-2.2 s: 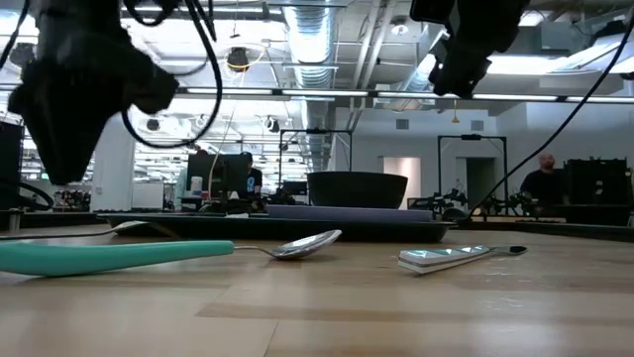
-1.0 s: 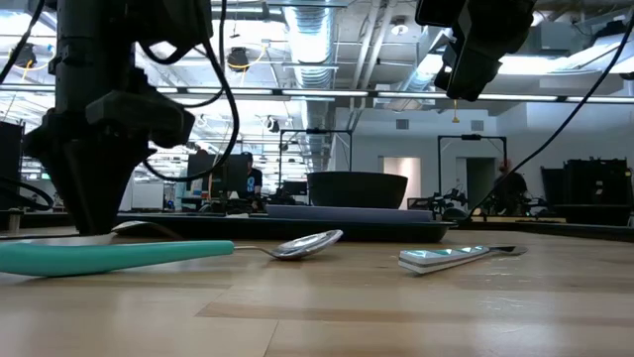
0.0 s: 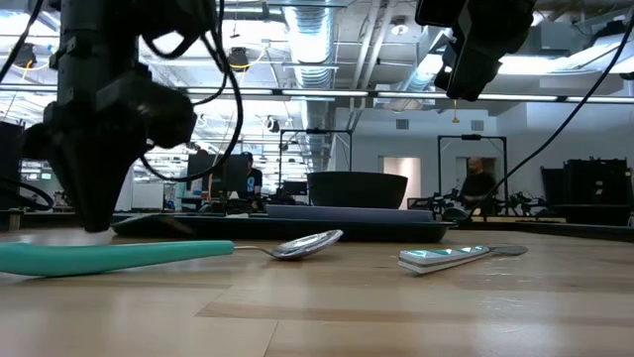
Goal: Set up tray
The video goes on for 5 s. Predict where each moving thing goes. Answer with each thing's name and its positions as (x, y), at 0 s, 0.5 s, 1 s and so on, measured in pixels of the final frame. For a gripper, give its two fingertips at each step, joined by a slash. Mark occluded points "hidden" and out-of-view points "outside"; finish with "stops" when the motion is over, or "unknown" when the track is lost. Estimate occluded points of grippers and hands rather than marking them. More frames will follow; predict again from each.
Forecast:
metal fork: (104, 226) (131, 153) (189, 133) (195, 173) (200, 212) (201, 213) (201, 213) (200, 213) (202, 214) stops
robot's left gripper: (96, 231)/(96, 231) (119, 156)/(119, 156) (192, 138)/(192, 138) (202, 201)/(202, 200) (201, 213)/(201, 213) (207, 212)/(207, 212) (207, 212)/(207, 212) (200, 213)/(200, 213) stops
robot's right gripper: (458, 88)/(454, 96) (459, 88)/(454, 96) (476, 100)/(471, 107) (486, 108)/(481, 115) (470, 109)/(466, 115) (411, 110)/(412, 111) (403, 104)/(404, 105) stops

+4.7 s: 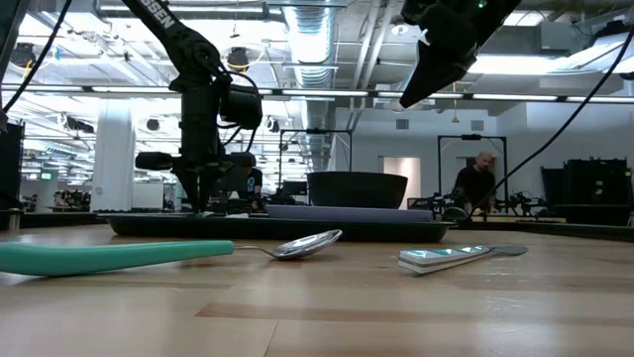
spoon with green handle: (163, 253) (163, 253) (163, 253) (163, 253) (163, 253) (163, 253) (163, 253) (161, 248) (168, 212) (196, 151) (220, 189)
robot's left gripper: (198, 212)/(201, 212) (199, 210)/(206, 209) (230, 125)/(236, 120) (189, 111)/(191, 97) (175, 206)/(185, 199) (197, 209)/(212, 195) (187, 258)/(199, 253) (179, 277)/(186, 277) (230, 185)/(235, 183) (205, 157)/(209, 156) (223, 197)/(226, 196)
robot's right gripper: (402, 104)/(404, 105) (402, 104)/(404, 105) (405, 105)/(406, 107) (412, 110)/(412, 111) stops

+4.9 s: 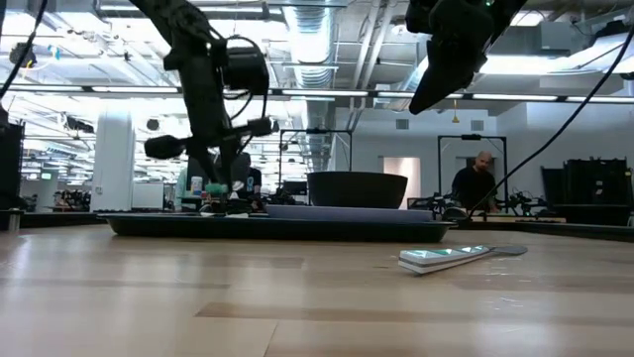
spoon with green handle: (222, 187) (214, 197) (214, 210) hidden hidden hidden hidden hidden hidden hidden hidden
robot's left gripper: (225, 191)/(228, 190) (213, 201)/(217, 201) (215, 214)/(218, 213) (207, 217)/(224, 215) (272, 167)/(289, 159) (314, 80)/(327, 61) (372, 138)/(397, 112) (408, 183)/(438, 164) (433, 211)/(467, 197) (433, 210)/(468, 196) (441, 237)/(480, 224)
robot's right gripper: (412, 110)/(413, 112) (413, 111)/(414, 112) (412, 110)/(413, 112) (414, 111)/(415, 113) (419, 115)/(419, 116) (511, 138)/(504, 142) (524, 139)/(516, 143) (461, 87)/(458, 92) (451, 46)/(449, 53) (443, 43)/(440, 50) (441, 43)/(439, 49)

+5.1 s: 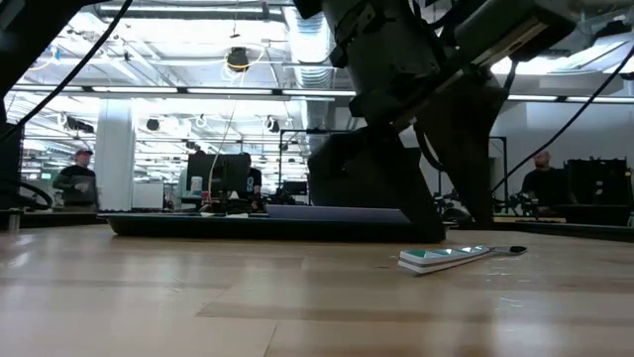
knife with patterned handle: (460, 257) (460, 257) (460, 257) (464, 256) (466, 256) (381, 197) (292, 131) (250, 124) (239, 157) (227, 190) (224, 208)
robot's left gripper: (446, 234)/(486, 220) (428, 238)/(465, 228) (421, 276)/(459, 272) (426, 282)/(438, 281) (413, 272)/(418, 272) (330, 201)/(334, 201) (249, 95)/(251, 94) (251, 113)/(254, 113) (228, 103)/(231, 102) (229, 189)/(232, 188) (228, 209)/(230, 208)

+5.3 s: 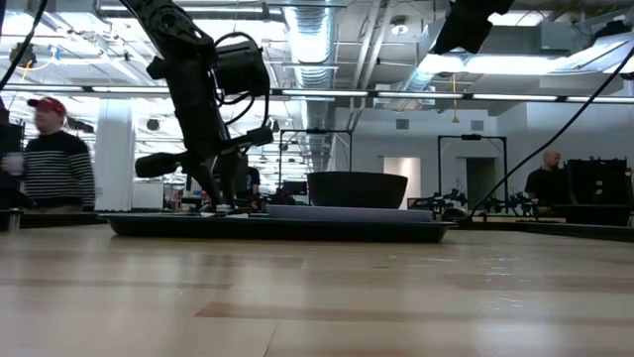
robot's left gripper: (228, 209)/(231, 209) (228, 210)/(235, 207) (228, 210)/(241, 205) (273, 126)/(283, 116) (262, 86)/(271, 73) (258, 88)/(267, 75) (252, 95)/(262, 83) (251, 96)/(261, 84) (251, 95)/(260, 83) (266, 75)/(273, 60) (217, 35)/(213, 19)
robot's right gripper: (440, 46)/(438, 52) (439, 46)/(437, 52) (439, 45)/(437, 52) outside/(448, 6) outside outside outside outside (508, 73)/(503, 77) (499, 83)/(495, 89) (499, 82)/(495, 88)

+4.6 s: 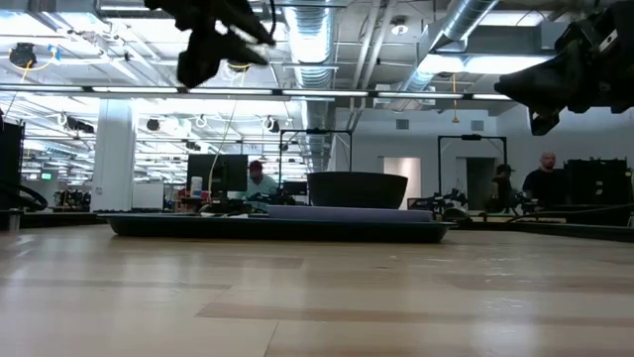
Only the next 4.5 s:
robot's left gripper: (270, 62)/(275, 46) (189, 19)/(180, 2) (133, 17)/(118, 4) (157, 67)/(149, 61) (144, 71)/(131, 67) stops

